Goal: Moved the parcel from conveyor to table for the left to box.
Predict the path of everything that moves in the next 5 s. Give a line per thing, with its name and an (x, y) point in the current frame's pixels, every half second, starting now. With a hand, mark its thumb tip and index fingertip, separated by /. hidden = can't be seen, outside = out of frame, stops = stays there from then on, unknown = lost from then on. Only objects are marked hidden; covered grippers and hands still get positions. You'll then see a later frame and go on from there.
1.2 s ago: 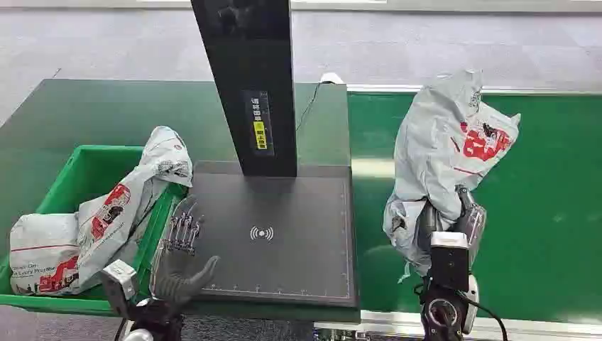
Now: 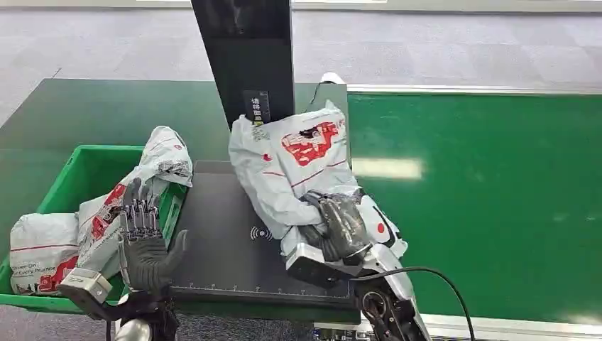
white plastic parcel with red and black print: (306, 185) (267, 229) (260, 234) (260, 231) (267, 225) (272, 227) (272, 230) (270, 233) (269, 235) (272, 234) (276, 229)
left robot hand: (184, 231)/(151, 190) (180, 225)/(151, 189) (182, 229)/(153, 193) (186, 235)/(156, 198) (194, 241)/(164, 203) (218, 252)/(185, 207) (241, 263)/(214, 210) (263, 274)/(244, 214) (282, 283)/(271, 220) (288, 282)/(285, 233) (289, 268)/(285, 236)
right robot hand: (304, 228)/(305, 197) (261, 283)/(248, 258) (264, 278)/(252, 238) (278, 259)/(272, 197) (295, 248)/(315, 177) (298, 249)/(321, 180) (305, 246)/(333, 174) (315, 240)/(349, 164) (324, 234)/(365, 156) (328, 227)/(374, 154) (327, 226)/(372, 156)

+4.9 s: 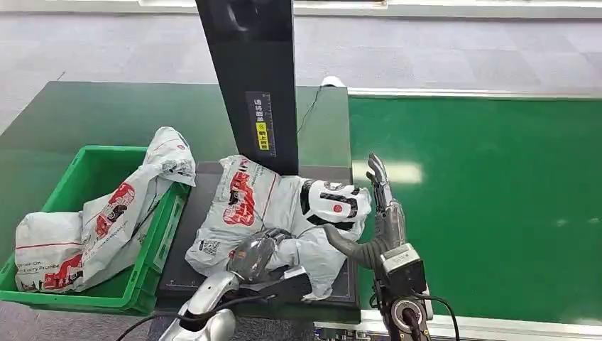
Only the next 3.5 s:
white plastic parcel with red and black print: (276, 229) (262, 216) (236, 190) (192, 167) (126, 165) (102, 194) (103, 202) (113, 197)
left robot hand: (291, 268)/(287, 236) (266, 257)/(258, 226) (222, 246)/(211, 208) (178, 245)/(162, 199) (133, 224)/(105, 190) (126, 210)/(98, 198) (144, 214)/(121, 204) (155, 211)/(134, 198)

